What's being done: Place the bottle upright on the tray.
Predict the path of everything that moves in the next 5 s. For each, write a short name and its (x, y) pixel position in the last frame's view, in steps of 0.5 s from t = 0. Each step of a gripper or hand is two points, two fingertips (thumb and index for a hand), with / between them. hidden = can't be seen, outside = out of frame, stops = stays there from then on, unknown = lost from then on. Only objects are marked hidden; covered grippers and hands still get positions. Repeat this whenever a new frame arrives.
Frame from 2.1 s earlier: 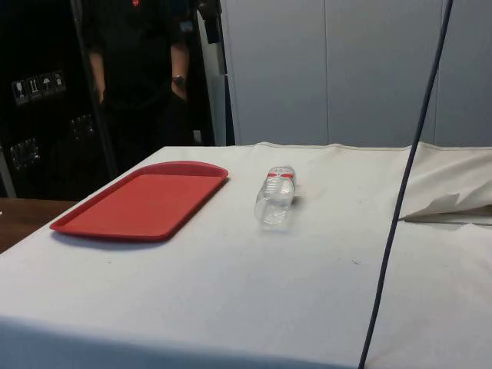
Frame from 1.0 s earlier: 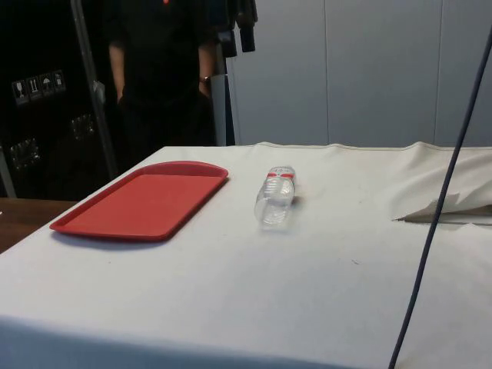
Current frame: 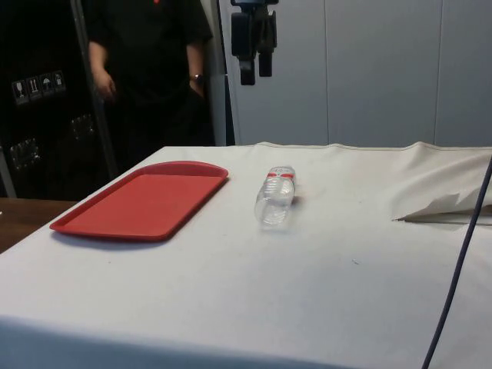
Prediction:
black robot gripper: (248, 84)/(265, 75) (253, 111)/(270, 100) (254, 127)/(271, 114) (256, 134)/(273, 121) (258, 138)/(277, 126) (258, 139)/(281, 127) (258, 140)/(283, 128) (257, 140)/(284, 129) (258, 145)/(287, 134) (258, 148)/(289, 138) (258, 149)/(292, 141)

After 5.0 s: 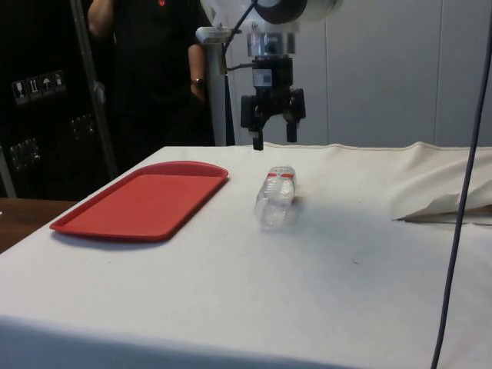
black robot gripper: (258, 149)/(292, 141) (258, 148)/(293, 141) (256, 147)/(294, 142) (257, 146)/(296, 143) (257, 146)/(299, 144) (260, 149)/(303, 148) (262, 154)/(306, 153) (258, 158)/(304, 158) (254, 162)/(301, 162) (255, 167)/(302, 166) (255, 172)/(303, 171)
human hand on the left: outside outside outside outside outside (108, 82)/(102, 84) (112, 108)/(107, 111) (115, 113)/(111, 116) stops

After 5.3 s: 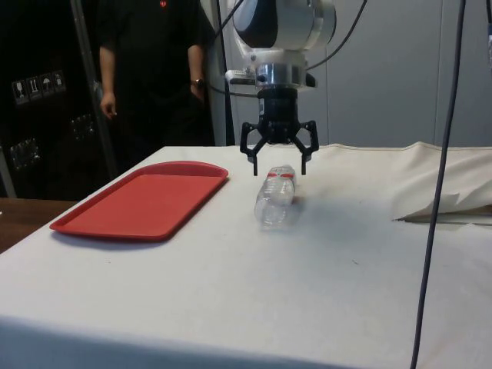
black robot gripper: (255, 175)/(304, 174) (254, 173)/(301, 171) (253, 171)/(299, 169) (254, 170)/(300, 168) (254, 174)/(299, 172) (256, 176)/(300, 175) (258, 179)/(302, 177) (258, 182)/(302, 181) stops

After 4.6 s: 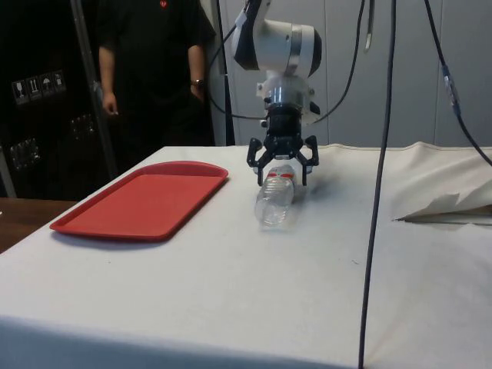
clear plastic bottle with red label: (276, 194) (276, 194) (276, 194) (277, 193) (278, 191) (276, 185) (270, 172) (260, 155) (250, 143) (234, 133) (214, 127)
black robot gripper: (261, 184)/(304, 184) (261, 184)/(304, 184) (259, 188)/(303, 188) (263, 187)/(299, 187) (267, 186)/(296, 186) (267, 180)/(291, 181) (261, 166)/(285, 167) (252, 150)/(276, 151) (243, 138)/(266, 141) (229, 128)/(251, 131) (211, 121)/(232, 125)

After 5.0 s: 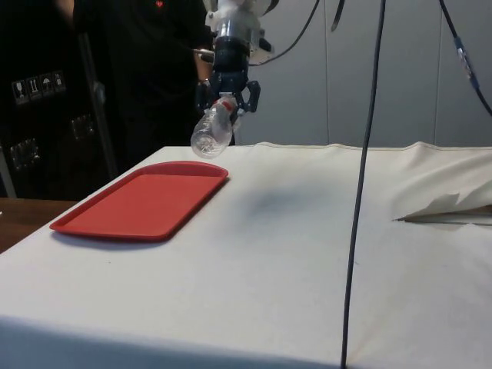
clear plastic bottle with red label: (214, 127) (194, 123) (175, 120) (164, 115) (157, 114) (153, 118) (154, 122) (154, 126) (156, 130) (157, 133) (158, 136)
black robot gripper: (211, 121)/(232, 125) (191, 116)/(211, 120) (174, 112)/(193, 116) (163, 106)/(181, 110) (155, 103)/(174, 107) (148, 106)/(167, 109) (148, 108)/(167, 111) (148, 112)/(166, 115) (148, 115)/(167, 118) (149, 119)/(167, 121) (150, 121)/(168, 124)

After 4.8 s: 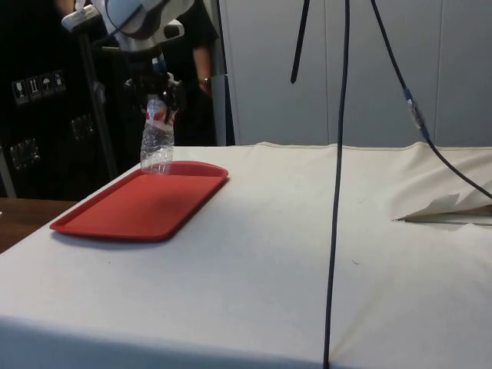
clear plastic bottle with red label: (158, 135) (159, 137) (161, 138) (160, 139) (158, 141) (152, 148) (151, 155) (152, 156) (152, 157) (152, 158) (150, 162)
black robot gripper: (149, 121)/(168, 123) (150, 122)/(168, 125) (151, 123)/(169, 126) (151, 124)/(169, 127) (148, 127)/(165, 130) (141, 132)/(159, 135) (140, 138)/(158, 141) (141, 140)/(158, 142) (140, 141)/(158, 143) (140, 142)/(158, 145) (138, 145)/(156, 147)

